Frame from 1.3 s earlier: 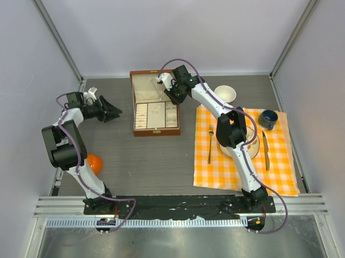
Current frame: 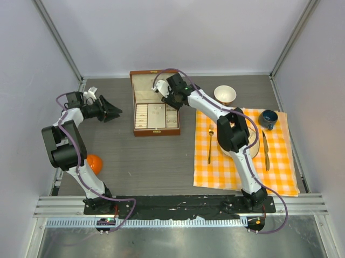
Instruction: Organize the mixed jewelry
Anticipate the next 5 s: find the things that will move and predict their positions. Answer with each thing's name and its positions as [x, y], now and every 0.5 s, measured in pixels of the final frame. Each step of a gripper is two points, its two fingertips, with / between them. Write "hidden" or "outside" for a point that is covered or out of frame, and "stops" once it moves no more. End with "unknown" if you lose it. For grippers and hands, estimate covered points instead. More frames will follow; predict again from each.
brown jewelry box: [156, 104] [156, 104] [156, 104] [156, 104] [158, 108] [162, 117] [163, 125] stops
robot's left gripper: [119, 115]/[122, 111] [117, 103]/[120, 99] [126, 86]/[133, 83] [134, 85]/[144, 84] [139, 85]/[146, 85] [138, 102]/[146, 106] [133, 114]/[143, 120] [132, 120]/[143, 128] [151, 125]/[163, 136] [153, 122]/[166, 134] [136, 114]/[152, 124]
robot's right gripper: [174, 107]/[178, 100] [174, 106]/[178, 99] [172, 98]/[178, 88] [175, 104]/[182, 94] [178, 106]/[185, 96] [182, 101]/[190, 91] [186, 105]/[194, 95] [188, 108]/[196, 98] [185, 117]/[193, 108] [186, 123]/[192, 115] [191, 117]/[199, 109]

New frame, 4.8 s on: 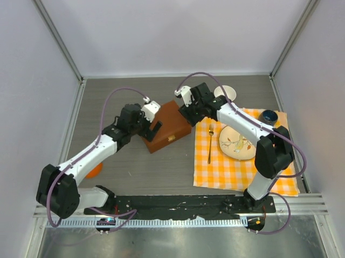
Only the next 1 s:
robot's left gripper: [141, 119]/[156, 131] [105, 96]/[125, 97] [95, 85]/[114, 83]
robot's right gripper: [189, 122]/[197, 114] [212, 84]/[227, 79] [221, 73]/[239, 68]

